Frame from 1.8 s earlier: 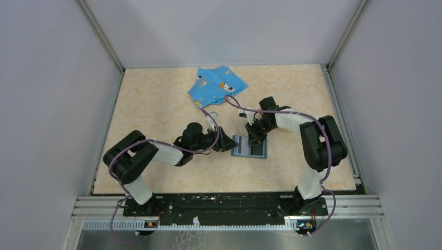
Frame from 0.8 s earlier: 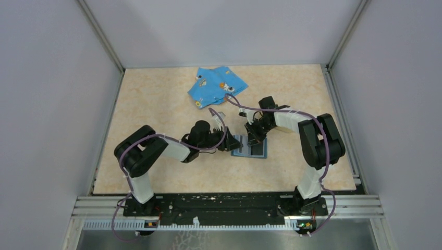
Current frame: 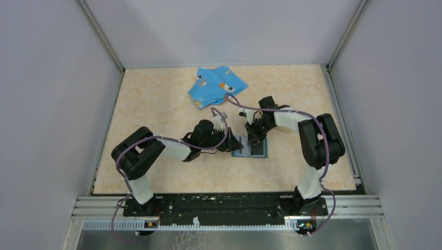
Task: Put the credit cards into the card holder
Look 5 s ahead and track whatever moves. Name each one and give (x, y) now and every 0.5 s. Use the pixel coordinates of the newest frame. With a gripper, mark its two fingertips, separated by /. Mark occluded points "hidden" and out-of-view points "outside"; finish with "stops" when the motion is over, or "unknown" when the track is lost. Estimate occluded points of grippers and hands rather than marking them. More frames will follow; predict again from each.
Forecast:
robot's left gripper: (236, 145)/(243, 146) (238, 146)/(245, 148) (244, 147)/(250, 149) (257, 151)/(264, 154) (235, 139)/(245, 148) (206, 151)/(217, 158) stops
robot's right gripper: (248, 145)/(248, 145) (248, 145)/(248, 145) (251, 136)/(254, 133) (267, 121)/(271, 119) (274, 117)/(280, 114) (291, 114)/(297, 115) (292, 119)/(297, 122) (289, 120)/(295, 123) (288, 119)/(293, 123) (289, 121)/(294, 124) (293, 121)/(296, 124)

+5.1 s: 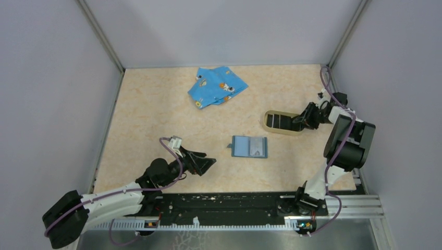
robot's right gripper: (294, 122)/(297, 124) (297, 121)/(300, 123) (301, 122)/(302, 124) (303, 123)/(303, 123) (300, 122)/(302, 124) (292, 124)/(295, 125) (294, 124)/(297, 125) (298, 123)/(299, 124) (300, 124)/(301, 125) (303, 125)/(303, 125) (310, 121)/(310, 121)

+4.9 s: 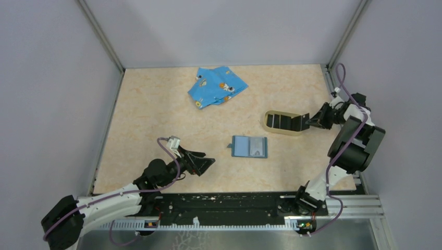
black credit card: (303, 122) (303, 110) (258, 121) (245, 138) (239, 146) (238, 148) (235, 148) (240, 147) (242, 145) stops
robot's left gripper: (205, 154)/(214, 159) (208, 152)/(215, 159) (211, 147)/(216, 157) (214, 147)/(220, 158) (223, 142)/(229, 151) (235, 145)/(235, 145) (229, 146)/(229, 146) (238, 142)/(238, 142) stops
robot's right gripper: (307, 123)/(307, 123) (310, 111)/(310, 111) (260, 124)/(260, 124) (243, 144)/(243, 143) (242, 146)/(242, 146) (241, 147)/(241, 146) (251, 145)/(251, 135) (260, 153)/(258, 137) (261, 157)/(258, 144) (263, 157)/(261, 148) (263, 156)/(261, 148)

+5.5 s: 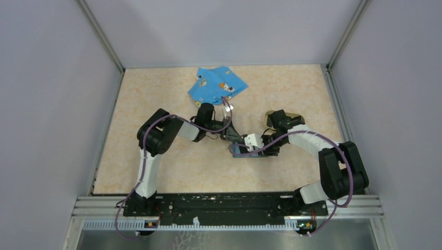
robot's right gripper: (263, 155)/(261, 148) (263, 155)/(261, 148) (263, 155)/(261, 148) (263, 155)/(261, 148) (263, 155)/(261, 148) (262, 155)/(261, 148) (262, 155)/(260, 148) (261, 155)/(259, 148) (261, 156)/(259, 149) (247, 153)/(246, 149) (242, 146)/(242, 146)

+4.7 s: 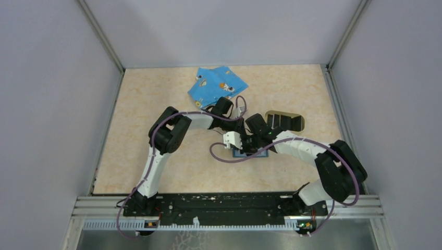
robot's left gripper: (249, 144)/(250, 144) (249, 144)/(250, 144) (249, 144)/(251, 143) (249, 144)/(251, 143) (250, 143)/(252, 142) (247, 142)/(251, 140) (237, 140)/(241, 141) (212, 122)/(221, 131) (191, 121)/(206, 132) (183, 129)/(199, 138) (182, 128)/(198, 137)
robot's right gripper: (240, 150)/(240, 149) (241, 146)/(241, 146) (245, 145)/(245, 145) (249, 146)/(249, 145) (252, 146)/(252, 145) (252, 148)/(252, 147) (250, 146)/(250, 145) (259, 125)/(266, 107) (281, 97)/(295, 89) (290, 107)/(305, 109) (296, 109)/(308, 112)

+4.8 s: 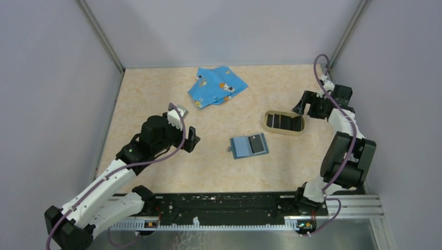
robot's right gripper: (294, 110)/(308, 113) (297, 114)/(306, 116) (297, 117)/(305, 119) (296, 119)/(303, 121) (294, 120)/(300, 123) (290, 120)/(297, 123) (293, 122)/(297, 124) (294, 120)/(298, 122) (297, 121)/(299, 122) (294, 122)/(299, 124) (292, 124)/(297, 125)

